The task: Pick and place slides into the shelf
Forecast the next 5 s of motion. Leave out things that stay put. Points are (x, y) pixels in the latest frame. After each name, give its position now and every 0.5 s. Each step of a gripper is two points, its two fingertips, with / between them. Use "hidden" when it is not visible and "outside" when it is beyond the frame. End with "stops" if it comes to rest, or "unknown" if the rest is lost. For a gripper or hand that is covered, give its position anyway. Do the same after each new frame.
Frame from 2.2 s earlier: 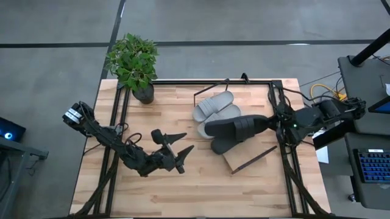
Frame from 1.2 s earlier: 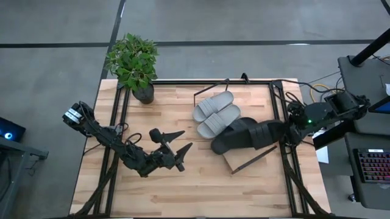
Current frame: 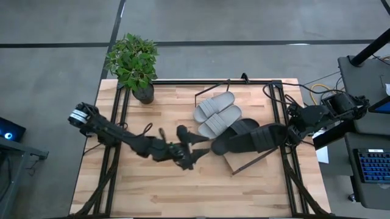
black slide sandal: (256, 139) (252, 140) (248, 139) (245, 135) (244, 136) (243, 135) (243, 135) (244, 136) (239, 134) (233, 131) (236, 134)
robot's left gripper: (209, 139)/(210, 150) (229, 139)/(229, 147) (212, 131)/(216, 143) (209, 136)/(210, 145) (210, 134)/(211, 143) (218, 137)/(220, 146) (219, 138)/(219, 141) (220, 140)/(220, 142) (215, 149)/(216, 151) (211, 139)/(212, 140) (218, 146)/(218, 147)
robot's right gripper: (279, 133)/(279, 132) (278, 133)/(278, 132) (274, 133)/(274, 132) (270, 128)/(270, 127) (269, 128)/(269, 127) (268, 127)/(268, 126) (268, 127)/(268, 126) (269, 126)/(268, 122) (275, 102)/(275, 98) (272, 104)/(272, 101) (270, 105)/(271, 102)

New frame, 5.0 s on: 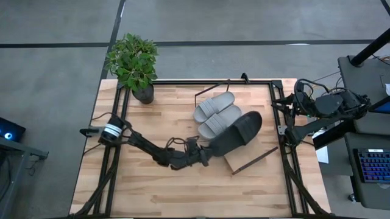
black slide sandal: (236, 134) (236, 145) (238, 147) (240, 149) (243, 154) stops
robot's left gripper: (218, 146)/(218, 147) (217, 157)/(218, 157) (220, 157)/(221, 157) (220, 159)/(221, 160) (224, 162)/(225, 163) (224, 162)/(225, 163) (228, 164)/(229, 165) (226, 165)/(228, 166) (226, 170)/(231, 173) (222, 184)/(226, 188) (217, 191)/(216, 198)

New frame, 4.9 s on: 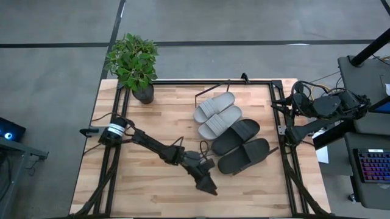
robot's left gripper: (215, 191)/(216, 196) (220, 177)/(213, 193) (221, 167)/(215, 186) (196, 144)/(196, 145) (172, 159)/(172, 159) (167, 119)/(167, 119) (154, 125)/(154, 125) (151, 132)/(151, 132) (152, 125)/(152, 125) stops
robot's right gripper: (270, 105)/(271, 103) (270, 106)/(271, 103) (269, 107)/(269, 104) (259, 113)/(260, 111) (248, 119)/(249, 117) (246, 120)/(247, 118) (246, 121)/(247, 119) (246, 121)/(247, 119) (246, 120)/(247, 118) (246, 120)/(246, 118) (240, 135)/(240, 133)

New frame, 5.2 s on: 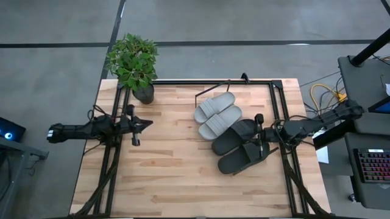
robot's right gripper: (240, 137)/(240, 135) (241, 126)/(241, 126) (245, 122)/(245, 122) stops

